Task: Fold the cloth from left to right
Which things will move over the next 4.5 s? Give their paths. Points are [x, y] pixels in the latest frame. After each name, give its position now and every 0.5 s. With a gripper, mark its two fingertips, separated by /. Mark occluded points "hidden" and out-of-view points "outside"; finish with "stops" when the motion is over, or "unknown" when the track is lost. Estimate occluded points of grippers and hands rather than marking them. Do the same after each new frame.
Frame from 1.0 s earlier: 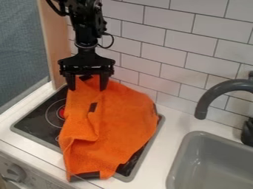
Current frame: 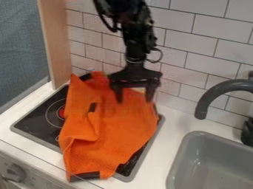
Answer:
orange cloth: [104, 125] [105, 125] [105, 125] [108, 126] [111, 127] [111, 126] [107, 128] [102, 131] stops
black robot gripper: [120, 102]/[149, 101] [131, 110]/[156, 108] [142, 117]/[163, 116] [150, 119]/[163, 118] [155, 118]/[162, 117] [147, 108]/[154, 106] [127, 96]/[135, 95] [103, 103]/[110, 102] [81, 116]/[89, 115] [73, 117]/[91, 115]

